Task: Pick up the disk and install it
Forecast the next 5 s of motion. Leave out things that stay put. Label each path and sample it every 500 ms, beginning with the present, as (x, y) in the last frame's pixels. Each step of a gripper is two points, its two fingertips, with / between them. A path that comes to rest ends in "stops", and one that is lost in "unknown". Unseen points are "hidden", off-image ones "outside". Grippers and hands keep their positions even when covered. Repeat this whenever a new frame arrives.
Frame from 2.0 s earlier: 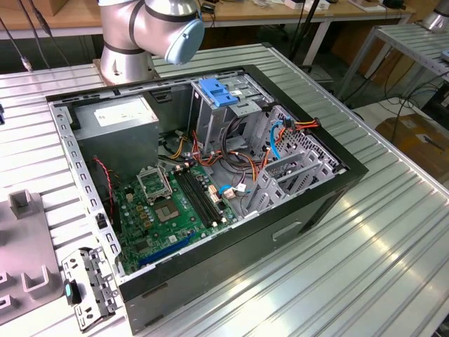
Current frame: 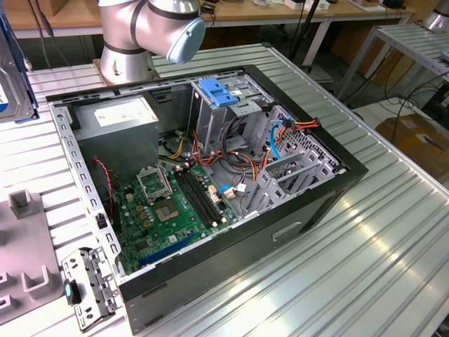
hard disk in blue caddy: (0, 65) (4, 63) (9, 62) (13, 60) (20, 59) (27, 59) (34, 58) stops

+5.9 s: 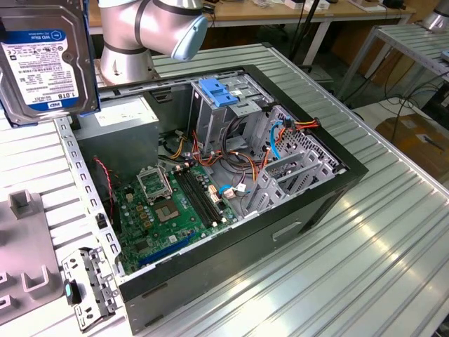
hard disk in blue caddy: (46, 60) (47, 60) (47, 60) (50, 60) (55, 60) (59, 59) (60, 59) (61, 59) (66, 60) (74, 60) (89, 58)
gripper: outside outside outside outside/(3, 44) (10, 30)/(14, 43) (13, 30)/(17, 43) (14, 30)/(17, 43) (14, 31)/(18, 44) (15, 32)/(19, 45) (35, 31)/(40, 44) (51, 30)/(57, 42)

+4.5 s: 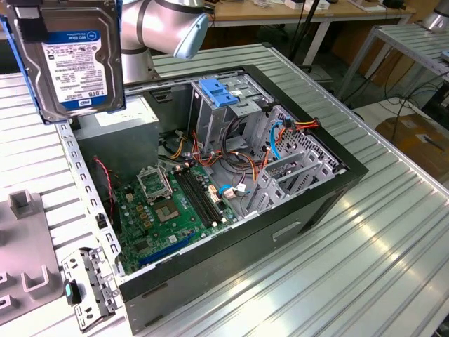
hard disk in blue caddy: (74, 60) (89, 58) (104, 57) (116, 56) (124, 56) (132, 56) (140, 56) (146, 56) (146, 56) (147, 58) (149, 59)
gripper: (35, 31)/(40, 44) (51, 30)/(57, 42) (74, 28)/(80, 40) (88, 28)/(94, 40) (97, 30)/(105, 41) (115, 29)/(123, 40) (118, 29)/(125, 40) (119, 29)/(127, 40) (119, 29)/(127, 40) (120, 30)/(128, 41) (122, 33)/(130, 44)

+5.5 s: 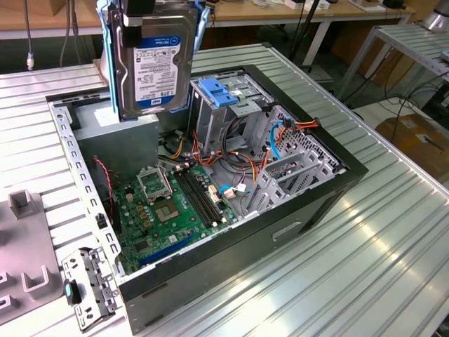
hard disk in blue caddy: (152, 62) (154, 64) (155, 66) (155, 66) (156, 66) (159, 70) (164, 77) (171, 85) (180, 90) (193, 91) (212, 88)
gripper: (124, 35)/(132, 47) (127, 38)/(135, 50) (127, 39)/(136, 51) (128, 40)/(136, 52) (128, 40)/(136, 52) (130, 43)/(139, 55) (136, 51)/(145, 64) (143, 60)/(152, 74) (150, 67)/(160, 81) (167, 66)/(178, 80) (191, 64)/(202, 77)

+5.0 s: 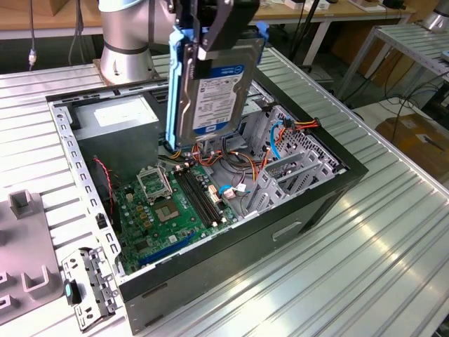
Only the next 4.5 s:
hard disk in blue caddy: (212, 88) (227, 85) (236, 84) (237, 85) (239, 86) (240, 87) (242, 89) (247, 94) (255, 98) (262, 100)
gripper: (191, 64)/(202, 77) (208, 61)/(220, 74) (216, 60)/(228, 72) (217, 60)/(228, 72) (217, 60)/(228, 72) (218, 62)/(230, 74) (222, 65)/(234, 78) (226, 70)/(239, 83) (234, 75)/(247, 89) (245, 77)/(259, 91)

